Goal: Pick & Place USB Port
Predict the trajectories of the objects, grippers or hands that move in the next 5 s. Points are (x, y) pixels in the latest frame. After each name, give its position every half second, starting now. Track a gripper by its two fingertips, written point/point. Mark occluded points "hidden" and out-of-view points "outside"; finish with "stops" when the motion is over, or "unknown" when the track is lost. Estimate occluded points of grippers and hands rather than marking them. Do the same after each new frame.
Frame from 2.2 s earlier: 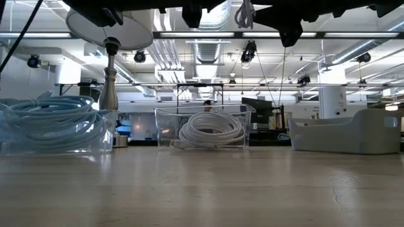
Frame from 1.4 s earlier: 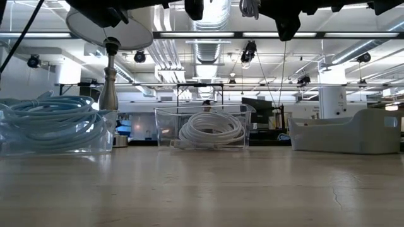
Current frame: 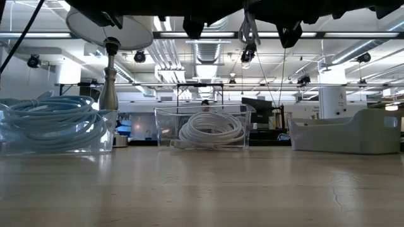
coiled gray USB cable: (249, 22) (266, 45) (301, 78) (337, 111) hidden hidden hidden hidden hidden hidden hidden
robot's left gripper: (249, 8)/(251, 2) (227, 79)/(231, 76) (214, 98)/(218, 97) (215, 97)/(218, 96) (216, 96)/(219, 95) (216, 72)/(219, 69) (181, 18)/(181, 11) (132, 32)/(131, 26) (112, 40)/(110, 35) (107, 50)/(105, 46) (105, 53)/(104, 49)
robot's right gripper: (249, 9)/(249, 9) (262, 41)/(262, 41) (316, 96)/(316, 96) (343, 118)/(343, 118) (338, 119)/(345, 119) (317, 93)/(324, 94) (295, 50)/(299, 53) (277, 36)/(279, 42) (293, 15)/(289, 22) (321, 23)/(315, 31) (332, 32)/(325, 39)

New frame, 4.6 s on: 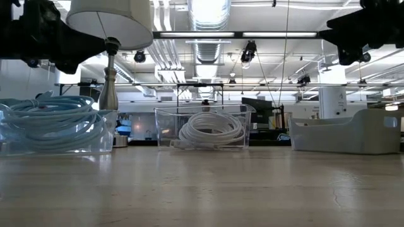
robot's left gripper: (106, 54)/(104, 50) (105, 53)/(104, 50) (104, 66)/(102, 64) (102, 74)/(99, 74) stops
robot's right gripper: (325, 25)/(319, 33) (332, 39)/(326, 45) (333, 48)/(326, 53) stops

